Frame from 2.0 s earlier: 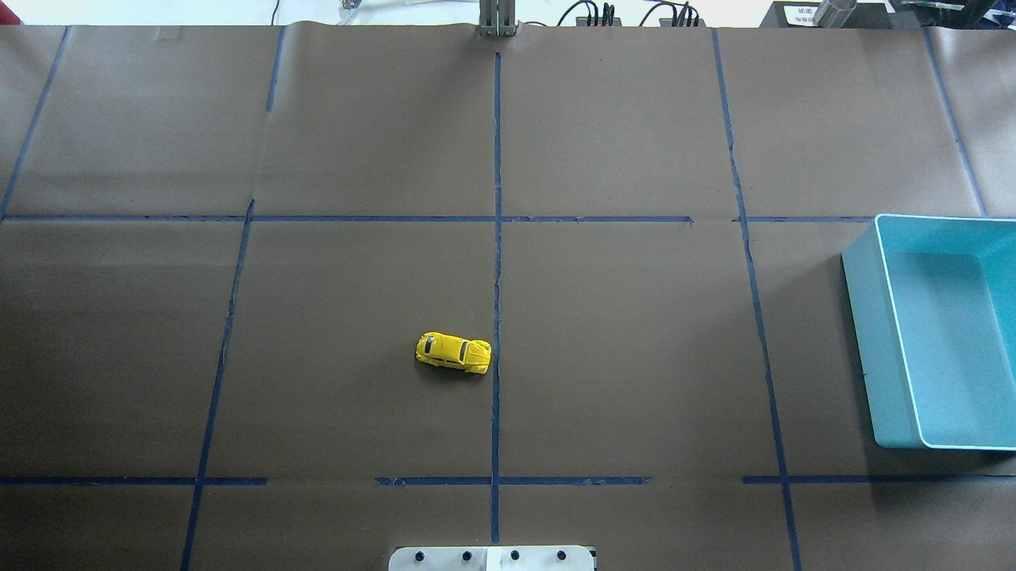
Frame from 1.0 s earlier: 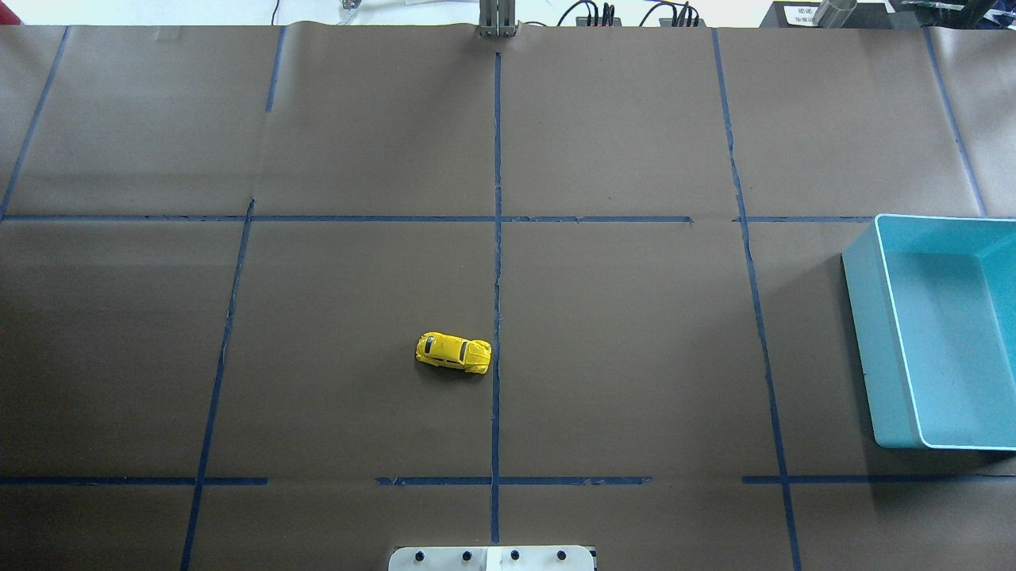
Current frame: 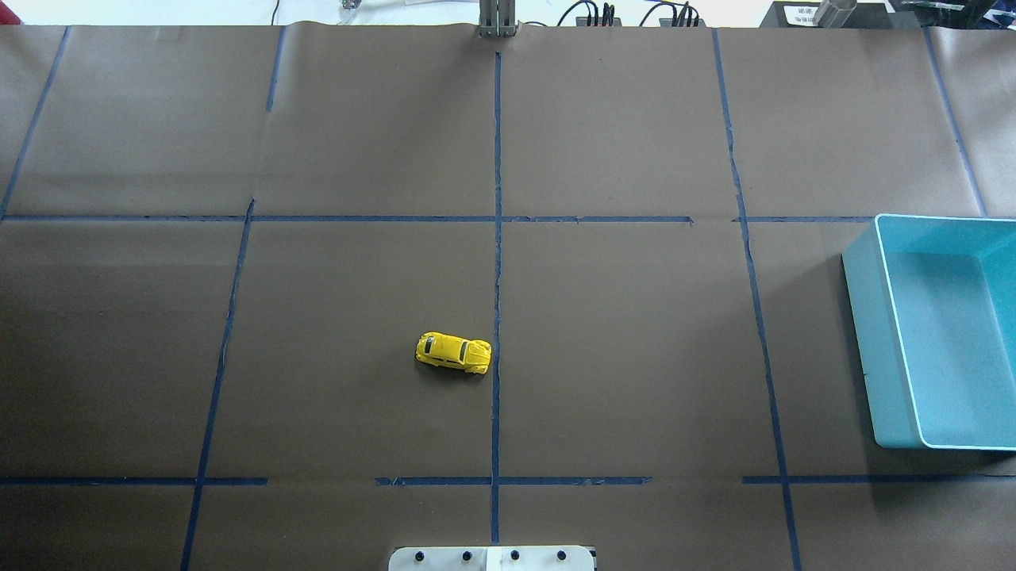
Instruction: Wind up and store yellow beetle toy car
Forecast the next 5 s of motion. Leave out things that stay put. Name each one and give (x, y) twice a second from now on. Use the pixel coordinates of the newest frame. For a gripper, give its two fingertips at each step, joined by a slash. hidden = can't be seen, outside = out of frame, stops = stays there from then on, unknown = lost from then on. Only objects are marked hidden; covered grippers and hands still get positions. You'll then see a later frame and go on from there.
robot's left gripper: outside outside outside (104, 163)/(134, 201) (324, 208)/(338, 257) (468, 264)/(479, 323) (482, 278)/(491, 339) (466, 297)/(461, 359) (460, 316)/(447, 376) (485, 323)/(475, 381) (494, 317)/(484, 375)

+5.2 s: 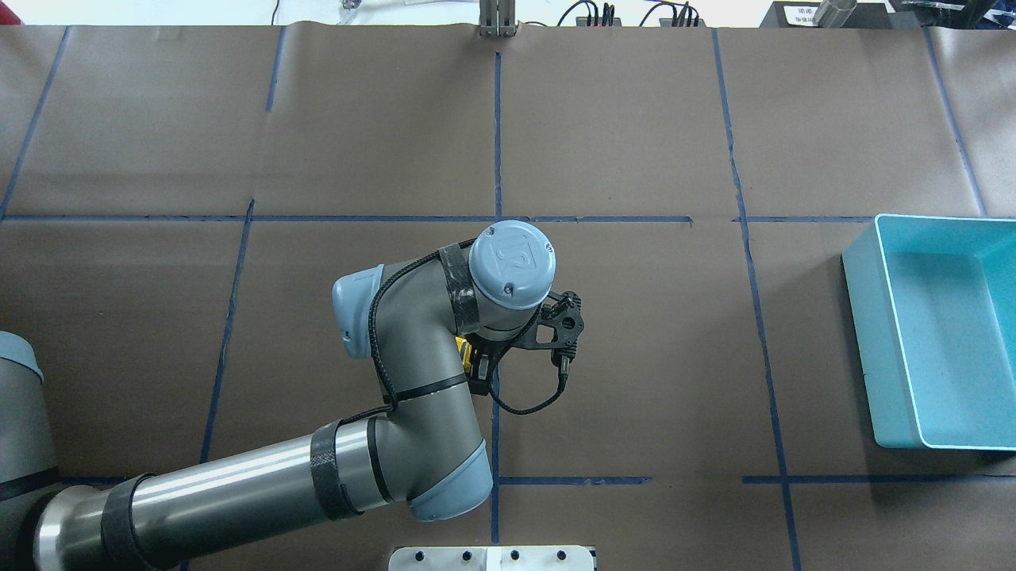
yellow beetle toy car: (454, 354) hidden hidden hidden hidden hidden hidden (505, 317) (505, 311) (506, 306) (507, 303)
robot's left gripper: (490, 321)/(479, 379) (485, 330)/(472, 388) (486, 341)/(473, 398) (486, 334)/(471, 392) (483, 333)/(470, 389) (482, 340)/(471, 380) (495, 318)/(489, 350) (524, 300)/(523, 334) (526, 292)/(526, 325) stops

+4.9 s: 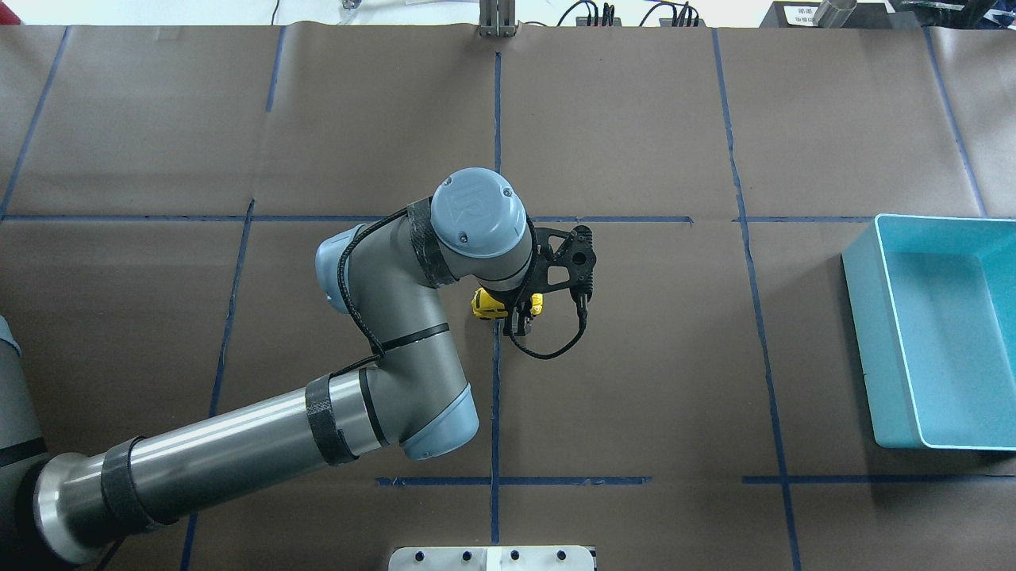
yellow beetle toy car: (508, 303) (506, 303) (506, 303) (503, 304) (493, 306) (480, 308) (467, 311) (451, 314) (445, 316) (448, 319) (592, 323)
robot's left gripper: (529, 287)/(528, 319) (526, 286)/(525, 318) (527, 287)/(526, 318) (525, 289)/(524, 320) (519, 291)/(518, 322) (508, 294)/(507, 324) (491, 296)/(490, 327) (477, 300)/(475, 330) (465, 303)/(463, 333) (462, 299)/(458, 343) (461, 292)/(456, 347)

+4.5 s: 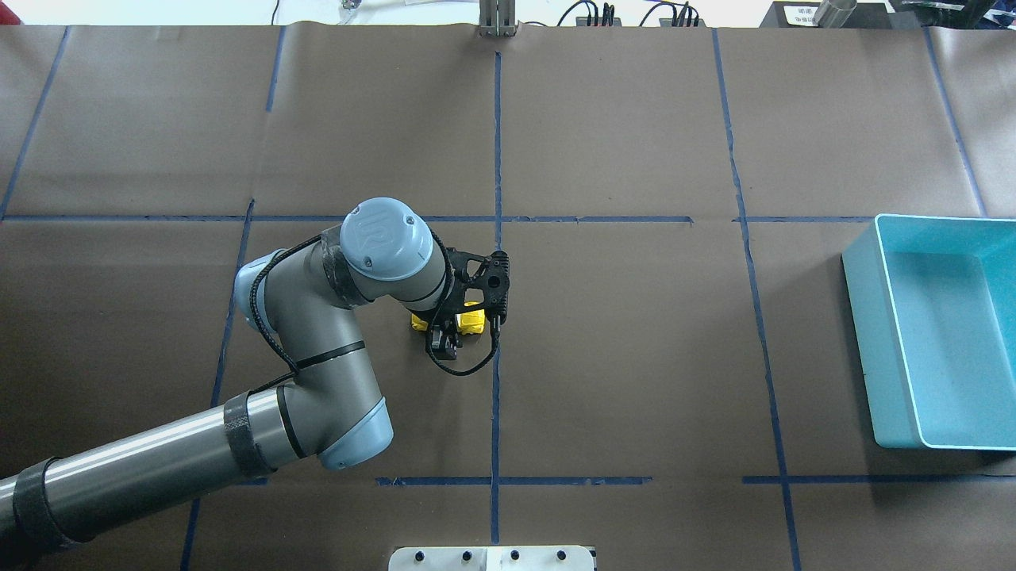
yellow beetle toy car: (448, 319) (599, 324) (750, 328) (812, 330) stops
robot's left gripper: (462, 298)/(458, 344) (461, 291)/(456, 347) (443, 277)/(440, 333) (418, 261)/(417, 316) (340, 205)/(348, 260) (213, 163)/(231, 215) (84, 175)/(112, 222) outside outside outside outside
robot's right gripper: outside outside outside outside outside outside outside outside (906, 272)/(934, 221) (833, 314)/(840, 255) (840, 337)/(835, 277)

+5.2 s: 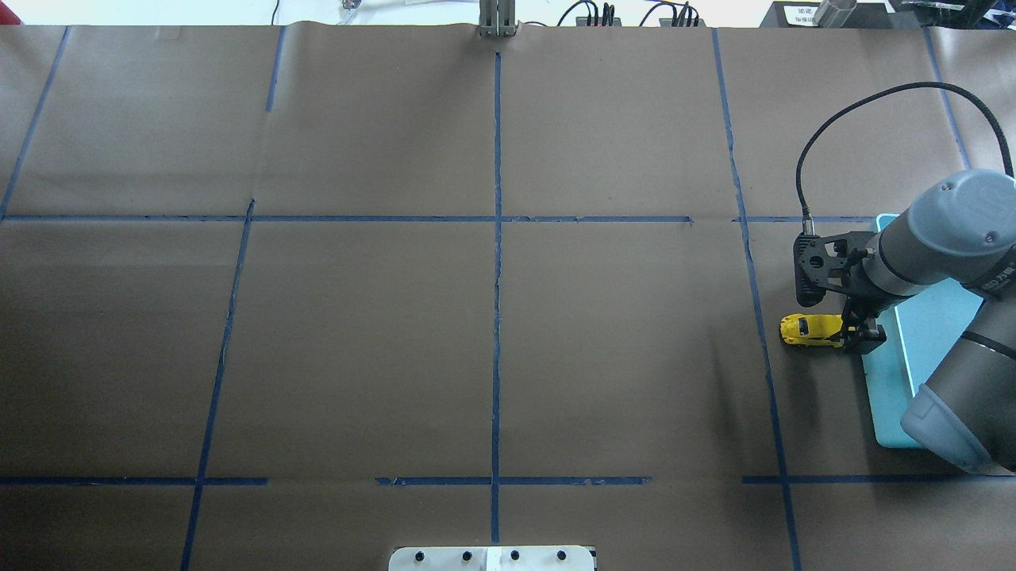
yellow beetle toy car: (818, 330) (818, 330) (818, 330) (818, 330) (814, 327) (864, 305) (965, 313) (992, 321) (976, 329) (960, 338) (951, 341)
robot's right gripper: (840, 341)/(835, 282) (835, 351)/(828, 294) (828, 362)/(820, 306) (825, 359)/(818, 312) (817, 343)/(813, 315) (871, 327)/(867, 295) (1010, 331)/(999, 298) (1000, 335)/(991, 305) (968, 356)/(960, 327) stops

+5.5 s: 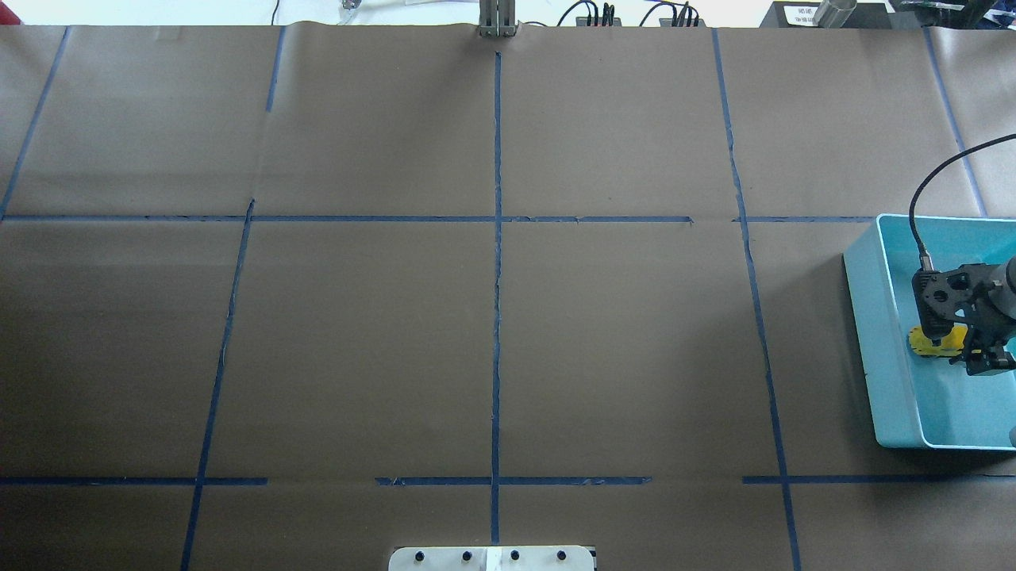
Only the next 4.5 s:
robot's right gripper: (966, 367)/(952, 315) outside outside outside outside outside outside outside outside outside

